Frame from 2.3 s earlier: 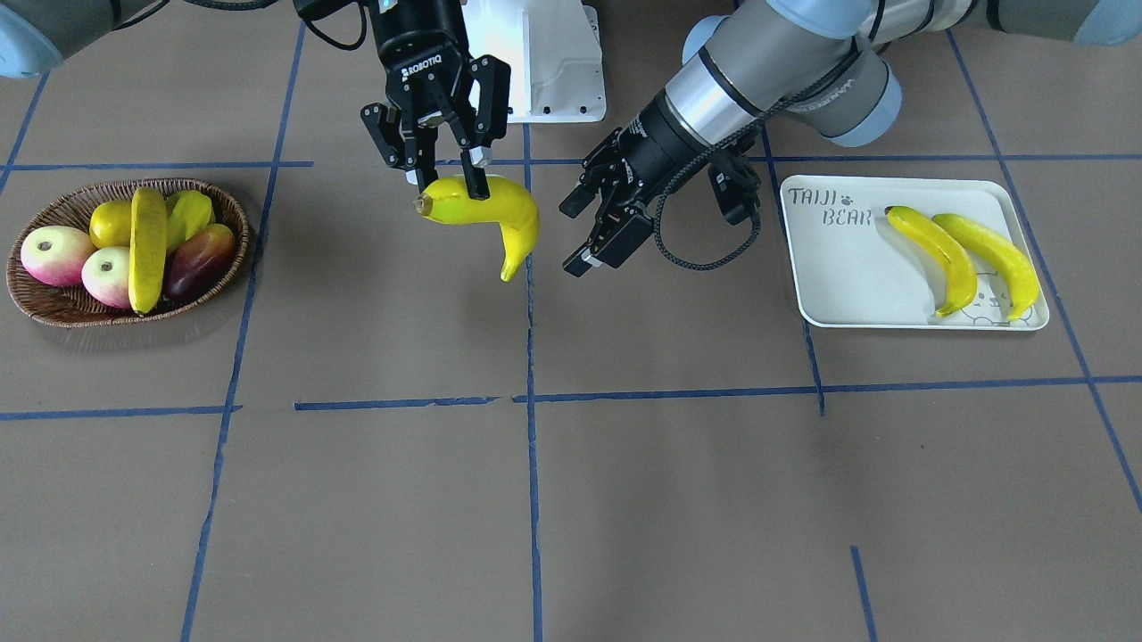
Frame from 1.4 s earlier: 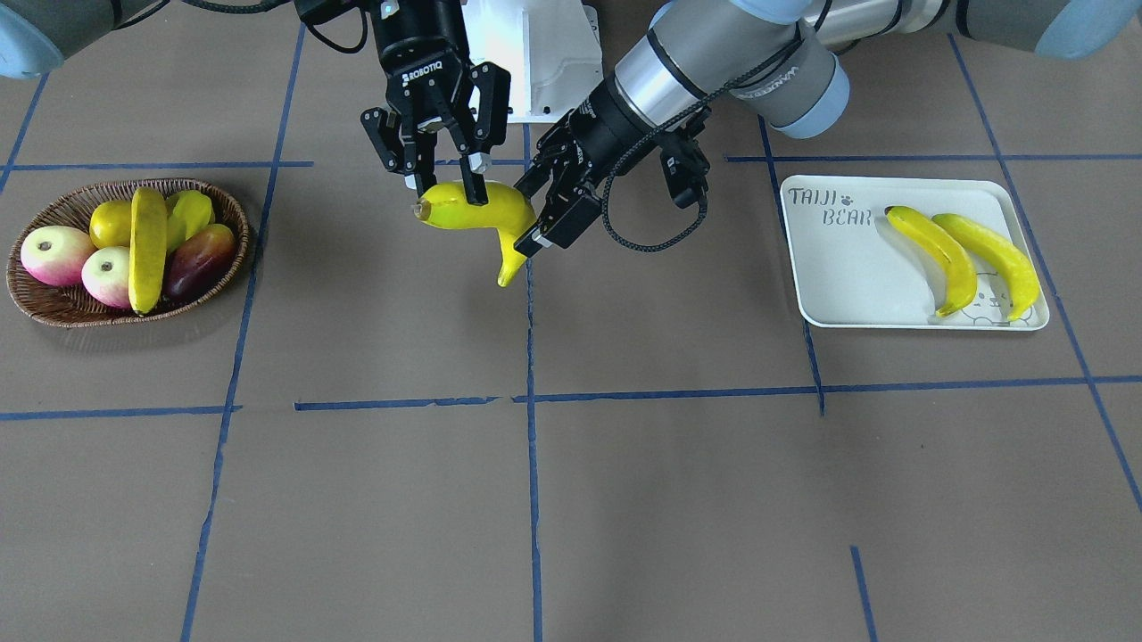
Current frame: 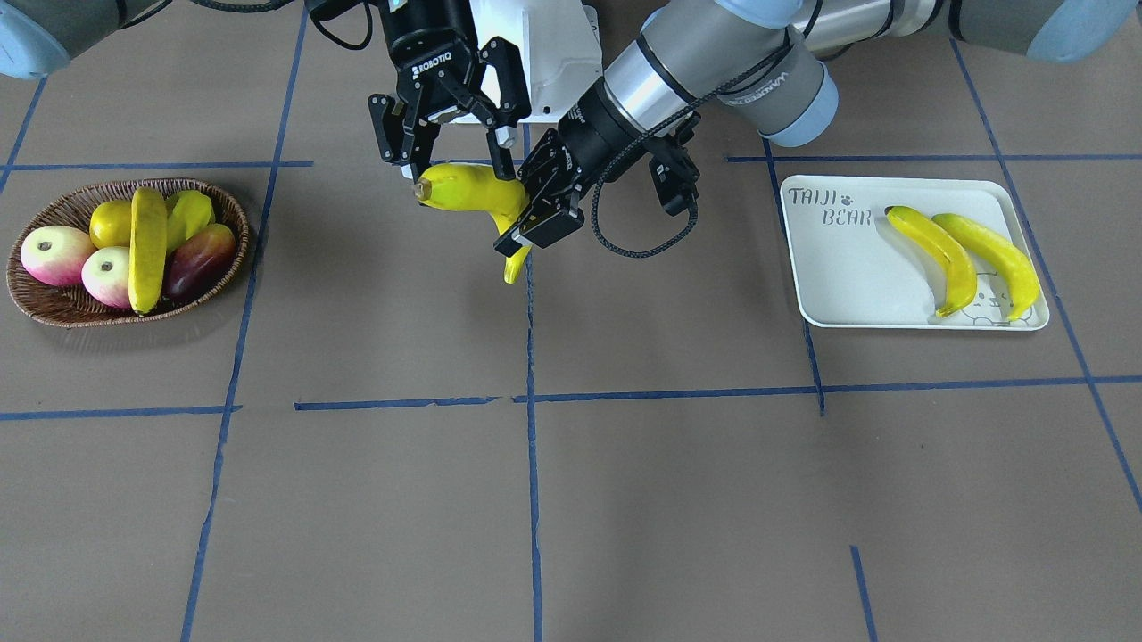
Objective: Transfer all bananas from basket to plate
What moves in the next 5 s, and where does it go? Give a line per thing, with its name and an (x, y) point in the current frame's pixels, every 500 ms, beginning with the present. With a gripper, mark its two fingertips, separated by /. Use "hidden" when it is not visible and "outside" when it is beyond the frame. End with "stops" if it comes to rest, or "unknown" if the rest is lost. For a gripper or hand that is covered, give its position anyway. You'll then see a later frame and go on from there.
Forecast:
yellow banana: (487, 200) (526, 236) (597, 244) (712, 244) (827, 244) (862, 241) (874, 236) (886, 232) (887, 238) stops
robot's left gripper: (502, 225)/(502, 252) (538, 268)/(541, 294) (621, 282)/(614, 301) (730, 296)/(716, 306) (865, 292)/(846, 298) (943, 279)/(921, 286) (935, 273)/(911, 279) (937, 268)/(906, 274) (944, 244)/(889, 248) (933, 221)/(879, 225) (922, 218)/(866, 224)
robot's right gripper: (501, 185)/(435, 208) (473, 107)/(396, 147) (406, 91)/(324, 123) (297, 168)/(206, 175) (214, 203)/(125, 206) (185, 217)/(99, 221) (183, 217)/(99, 221) (180, 218)/(96, 221) (155, 219)/(72, 224) (119, 218)/(37, 221) (152, 251)/(76, 256)

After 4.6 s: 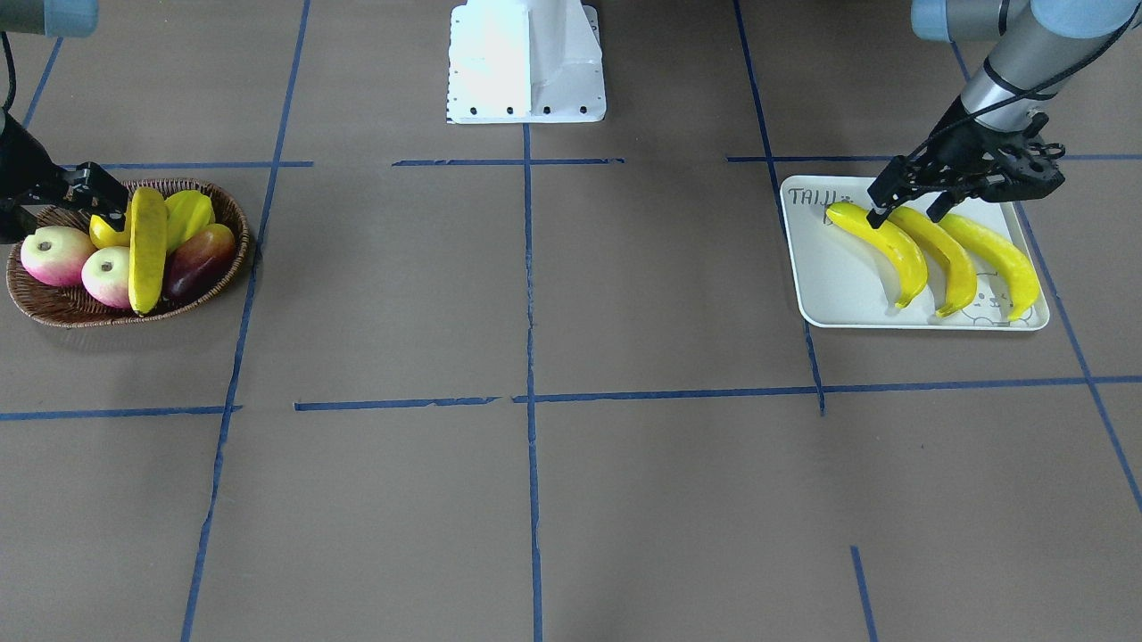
yellow banana: (146, 248) (146, 248) (146, 248) (143, 247) (141, 245) (199, 236) (258, 226) (334, 219) (426, 216) (469, 207) (493, 199)
robot's left gripper: (927, 219)/(872, 224) (921, 218)/(865, 224) (920, 217)/(864, 222) (920, 216)/(864, 221) (919, 217)/(863, 221) (912, 213)/(855, 217) (841, 202)/(787, 216) (752, 181)/(714, 213) (679, 204)/(664, 249) (624, 187)/(608, 234) (576, 191)/(556, 233)
robot's right gripper: (121, 226)/(40, 228) (162, 256)/(88, 262) (177, 256)/(105, 263) (177, 256)/(122, 263) (163, 250)/(126, 255) (170, 218)/(130, 223) (260, 217)/(216, 223) (378, 228)/(332, 240) (448, 210)/(400, 226) (500, 193)/(451, 209) (515, 184)/(467, 201)

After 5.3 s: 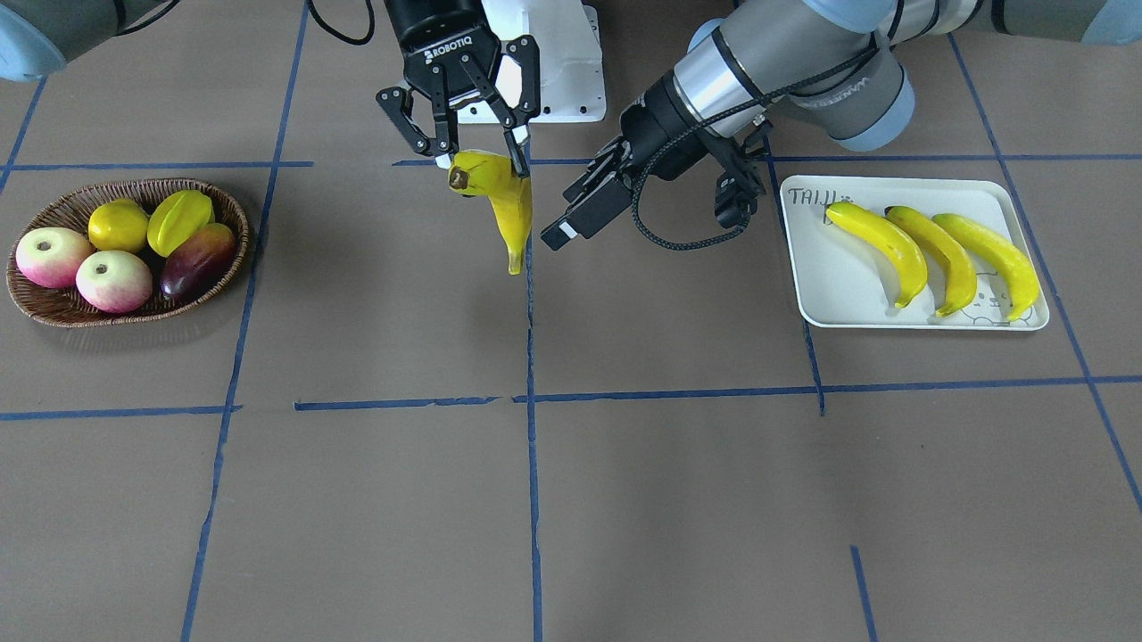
yellow banana: (500, 194) (500, 191) (501, 188) (502, 183) (504, 177) (510, 187) (544, 218) (598, 220) (656, 215) (713, 219) (769, 230)
robot's left gripper: (568, 202)/(548, 241) (550, 199)/(534, 239) (530, 190)/(515, 229) (509, 204)/(503, 225) (508, 204)/(504, 224) (513, 211)/(509, 231) (550, 246)/(544, 266) (617, 266)/(607, 281) (674, 261)/(657, 269) (774, 272)/(754, 275) (862, 280)/(839, 284)
robot's right gripper: (521, 181)/(473, 198) (524, 178)/(476, 196) (527, 175)/(479, 192) (530, 171)/(482, 188) (543, 153)/(479, 178) (545, 103)/(454, 147) (484, 43)/(394, 95) (372, 71)/(274, 111) (243, 105)/(134, 131) (174, 114)/(67, 135) (146, 141)/(41, 158)

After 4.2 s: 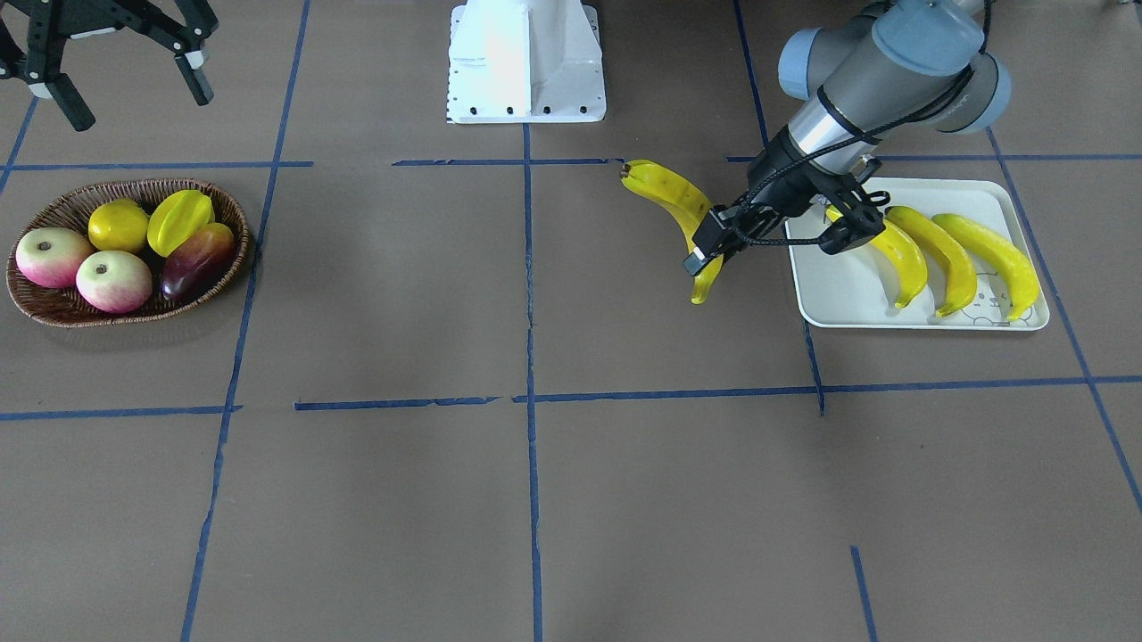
yellow banana: (682, 212) (738, 224) (793, 235) (849, 247) (858, 252) stops
robot's left gripper: (709, 266)/(690, 271) (824, 275)/(803, 278) (875, 284)/(852, 288) (897, 284)/(873, 289) (913, 286)/(885, 292) (941, 278)/(881, 287) (952, 271)/(889, 276) (1050, 260)/(977, 264) outside/(1124, 229) outside outside
robot's right gripper: (204, 105)/(93, 128) (158, 130)/(54, 148) (142, 144)/(38, 161) (143, 144)/(39, 161) (146, 141)/(43, 159) (147, 137)/(44, 156) (130, 152)/(26, 169) (67, 177)/outside outside outside outside

